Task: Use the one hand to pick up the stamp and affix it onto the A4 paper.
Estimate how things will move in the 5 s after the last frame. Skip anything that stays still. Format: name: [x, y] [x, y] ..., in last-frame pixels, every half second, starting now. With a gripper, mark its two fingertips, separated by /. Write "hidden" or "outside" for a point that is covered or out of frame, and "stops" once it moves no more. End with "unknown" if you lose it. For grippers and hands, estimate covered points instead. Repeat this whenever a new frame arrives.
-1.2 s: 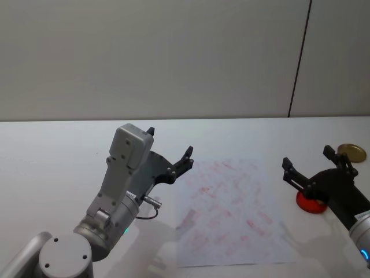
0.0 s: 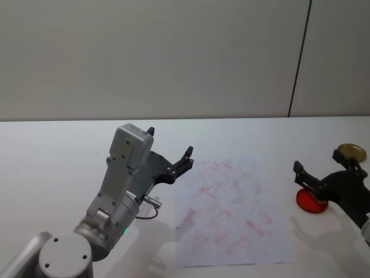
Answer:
wooden stamp: [317, 189] [317, 189] [317, 189] [317, 189] [317, 189] [315, 186] [297, 178] [268, 181] [255, 189] [250, 193] [246, 198]
right gripper: [297, 162]/[336, 151] [305, 172]/[343, 162] [312, 181]/[346, 172] [310, 187]/[339, 180] [312, 189]/[329, 184] [312, 186]/[323, 182] [294, 179]/[306, 173] [267, 181]/[277, 176] [253, 190]/[263, 184] [248, 194]/[258, 188] [243, 199]/[253, 193]

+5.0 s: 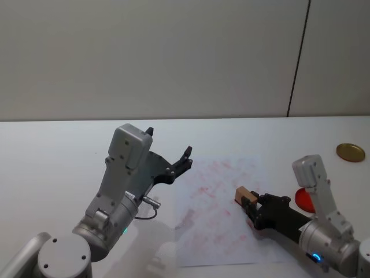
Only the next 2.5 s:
wooden stamp: [246, 198] [248, 191] [263, 177] [285, 173] [305, 178] [311, 187]
right gripper: [243, 199]/[253, 193] [246, 192]/[255, 186] [261, 177]/[271, 172] [283, 173]/[293, 168] [303, 178]/[314, 173] [309, 187]/[320, 183]

